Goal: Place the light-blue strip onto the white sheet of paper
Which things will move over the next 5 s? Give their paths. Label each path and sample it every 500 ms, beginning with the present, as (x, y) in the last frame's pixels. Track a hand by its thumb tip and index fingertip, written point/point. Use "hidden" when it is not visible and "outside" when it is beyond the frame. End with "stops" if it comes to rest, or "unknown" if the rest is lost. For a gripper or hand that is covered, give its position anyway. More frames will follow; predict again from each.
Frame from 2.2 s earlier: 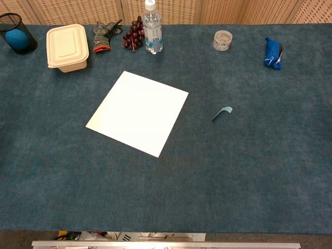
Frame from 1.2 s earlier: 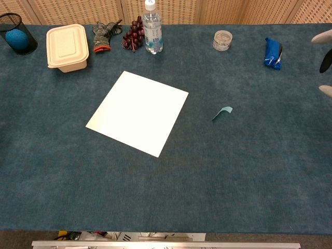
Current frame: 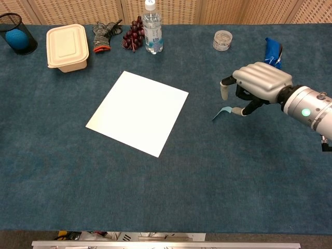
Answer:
light-blue paper strip: (223, 112) (223, 112) (223, 112) (223, 112) (217, 110) (195, 104) (167, 102) (151, 107) (148, 109) stops
right robot hand: (232, 110)/(225, 99) (225, 119)/(218, 109) (218, 118)/(214, 112) (216, 118)/(215, 115) (211, 115)/(212, 112) (188, 104)/(189, 102) (160, 98)/(161, 96) (147, 101)/(145, 98) (151, 91)/(147, 77) (173, 70)/(167, 53) (209, 54)/(193, 57)

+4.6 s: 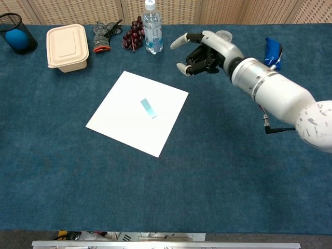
right robot hand: (177, 65)/(171, 48) (216, 52)/(198, 59) (231, 49)/(207, 45) (196, 86)/(176, 87) (179, 94)/(163, 99) (174, 103)/(159, 108) (170, 108)/(156, 114) (168, 109)/(155, 116) (167, 110)/(154, 117) (165, 108)/(152, 114) (165, 108)/(152, 114)
left robot hand: outside outside (11, 127)/(31, 87) (3, 121)/(15, 78) outside outside outside outside outside outside outside

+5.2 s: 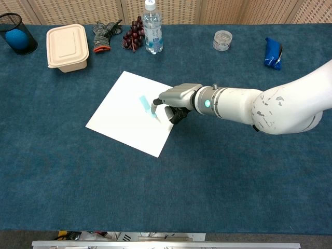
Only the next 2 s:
right robot hand: (166, 107)/(153, 114) (164, 109)/(151, 114) (176, 93)/(161, 97) (263, 81)/(258, 37) outside

